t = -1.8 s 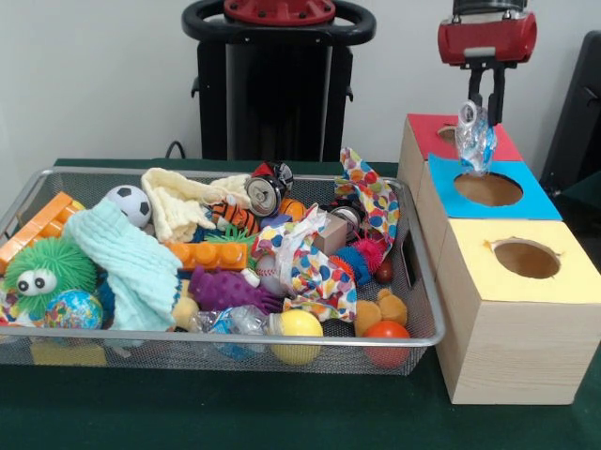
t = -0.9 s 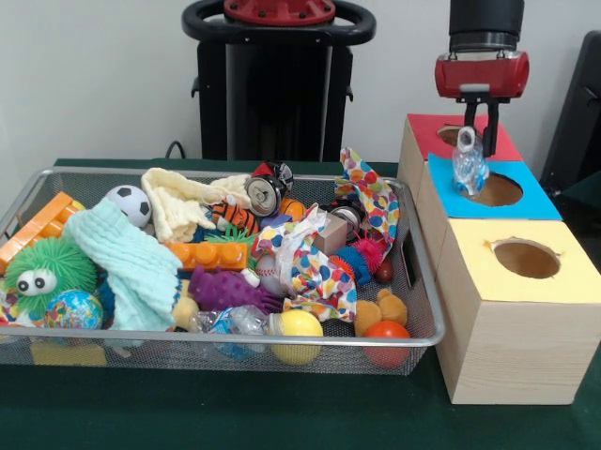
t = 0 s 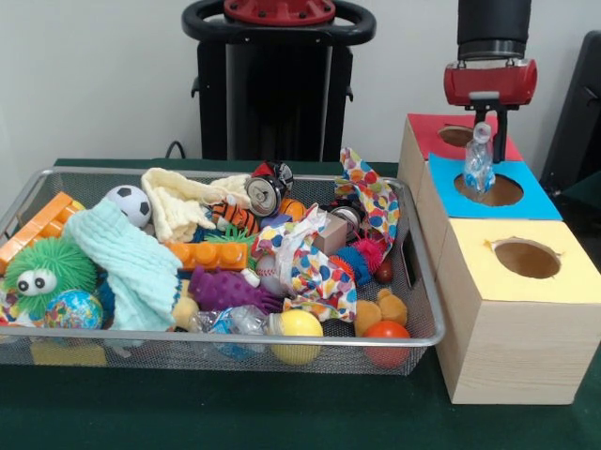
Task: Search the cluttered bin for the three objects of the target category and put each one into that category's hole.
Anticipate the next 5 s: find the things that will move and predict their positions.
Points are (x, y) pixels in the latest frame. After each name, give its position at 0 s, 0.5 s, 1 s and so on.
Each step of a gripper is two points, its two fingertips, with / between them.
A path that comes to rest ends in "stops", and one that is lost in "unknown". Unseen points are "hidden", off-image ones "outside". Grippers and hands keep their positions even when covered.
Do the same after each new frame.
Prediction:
gripper: (485, 158)/(480, 158) (488, 160)/(483, 160) (511, 160)/(477, 159) (510, 160)/(476, 159) (501, 158)/(468, 157) (479, 157)/(447, 155) (445, 147)/(413, 143) (389, 136)/(358, 132) (311, 132)/(282, 127) (295, 135)/(266, 131) (324, 135)/(294, 132)

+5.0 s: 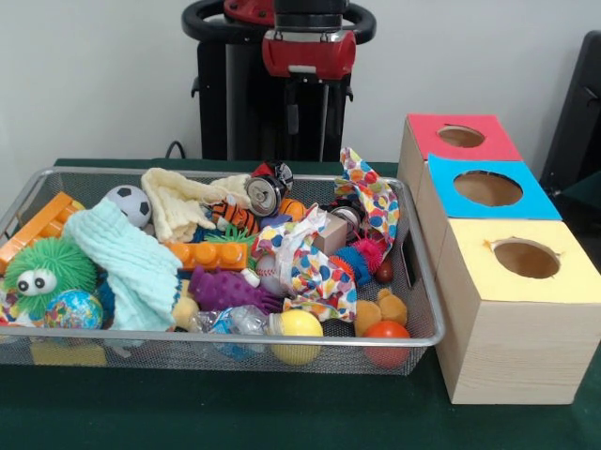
gripper: (324, 135)/(294, 132) (329, 147)/(297, 145) (314, 182)/(280, 179) (299, 225)/(265, 221) (285, 261)/(248, 258) (286, 274)/(248, 273) (287, 282)/(249, 282) (283, 285)/(245, 285) (272, 295)/(235, 295) (257, 296)/(220, 296) (250, 294)/(214, 294)

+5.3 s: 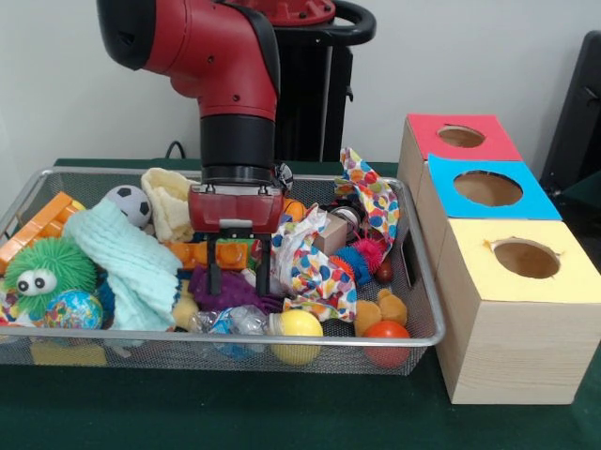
gripper: (254, 295)/(217, 295) (261, 295)/(224, 296) (254, 298)/(217, 297) (247, 304)/(209, 303) (244, 307)/(206, 306) (238, 303)/(202, 302) (238, 305)/(203, 305) (237, 304)/(202, 304) (243, 301)/(206, 301) (257, 303)/(220, 303) (260, 305)/(224, 305)

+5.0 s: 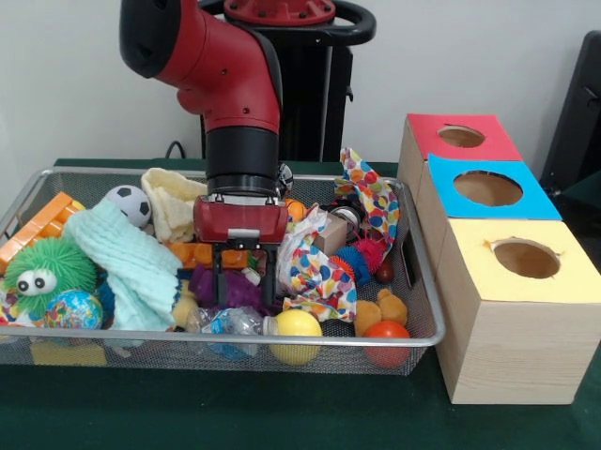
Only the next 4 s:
gripper: (260, 305)/(224, 305) (266, 298)/(231, 298) (252, 290)/(215, 285) (234, 283)/(198, 276) (223, 282)/(190, 276) (227, 286)/(194, 281) (258, 290)/(223, 286) (263, 285)/(227, 282) (251, 286)/(216, 282)

